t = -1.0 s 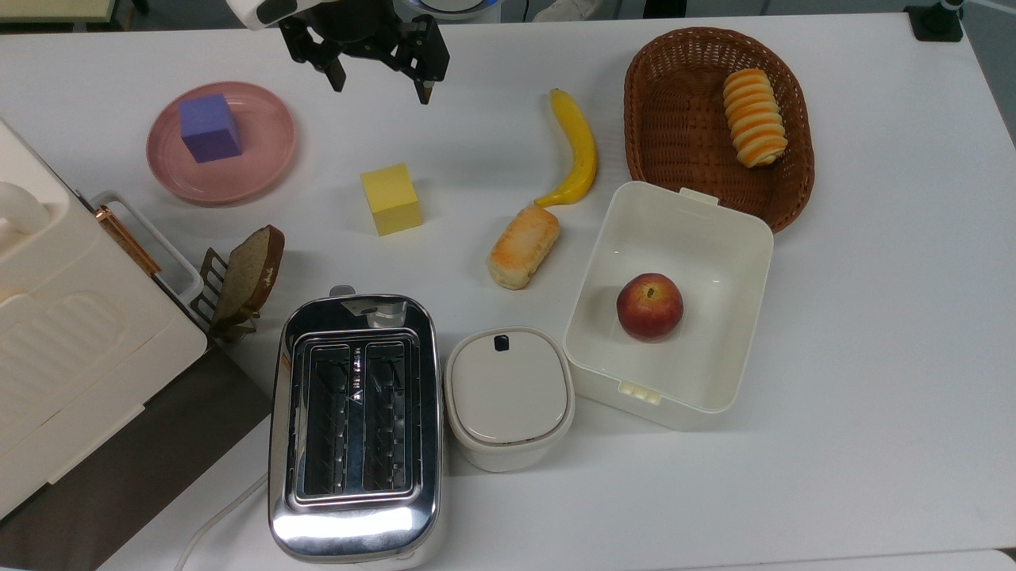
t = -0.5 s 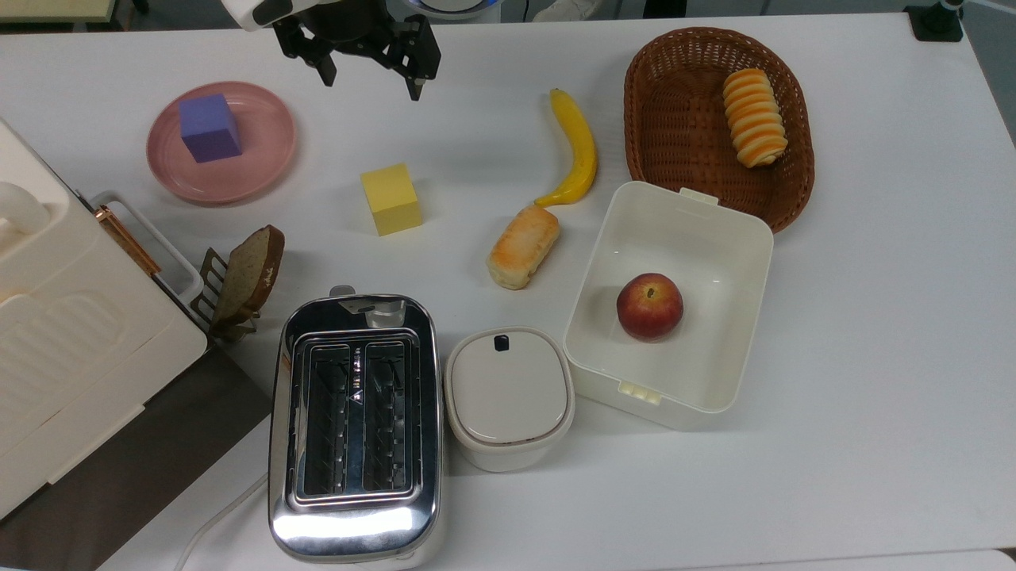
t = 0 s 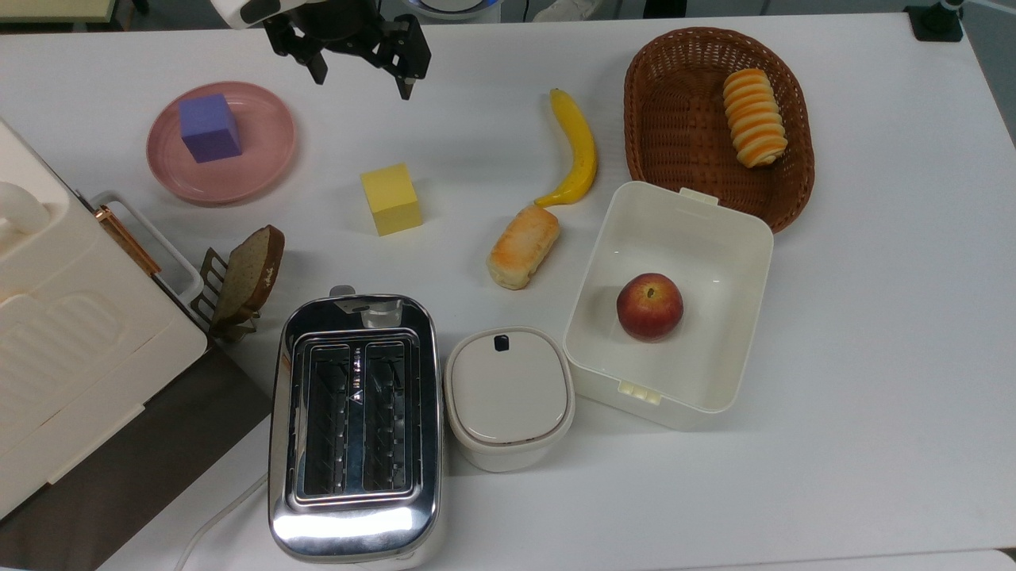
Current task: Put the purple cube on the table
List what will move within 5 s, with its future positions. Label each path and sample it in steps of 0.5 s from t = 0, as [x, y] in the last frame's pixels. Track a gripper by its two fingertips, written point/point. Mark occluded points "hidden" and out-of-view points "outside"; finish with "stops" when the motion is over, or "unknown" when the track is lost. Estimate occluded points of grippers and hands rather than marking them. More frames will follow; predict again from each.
purple cube: [209, 128] [209, 128] [209, 128] [209, 128] [209, 128] [199, 127] [252, 120] [378, 156] [419, 176] [454, 176] [468, 185]
gripper: [325, 76]/[403, 89] [283, 76]/[360, 88] [192, 82]/[263, 80] [174, 109]/[241, 100] [169, 125]/[234, 115] [180, 128]/[219, 122] [200, 101]/[242, 95] [371, 143]/[414, 143] [385, 172]/[427, 173] [461, 156]/[502, 156] [449, 154]/[502, 155]

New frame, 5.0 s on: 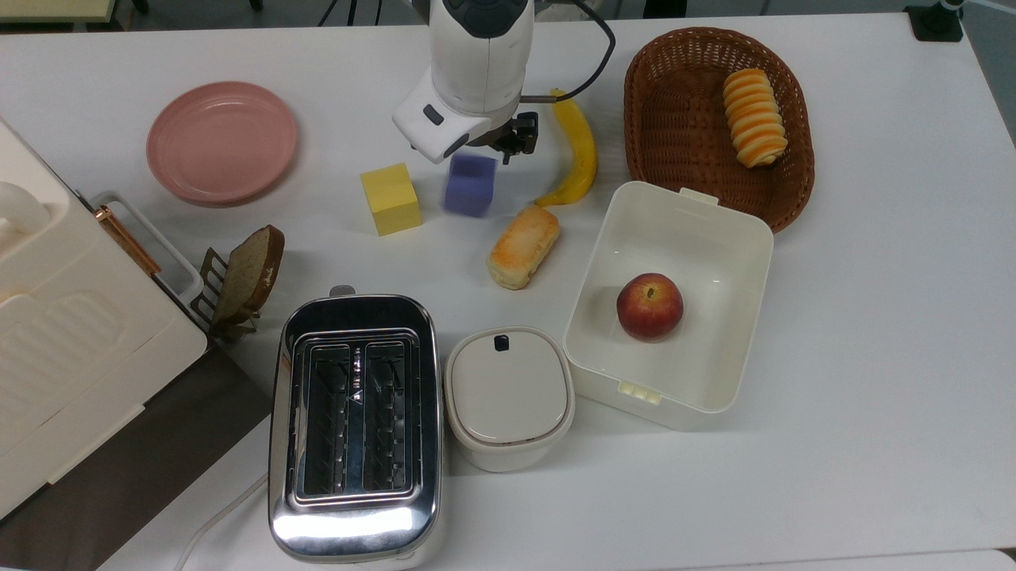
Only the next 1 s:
gripper: [445, 153]/[504, 155] [417, 123]/[491, 129] [311, 34]/[396, 47]

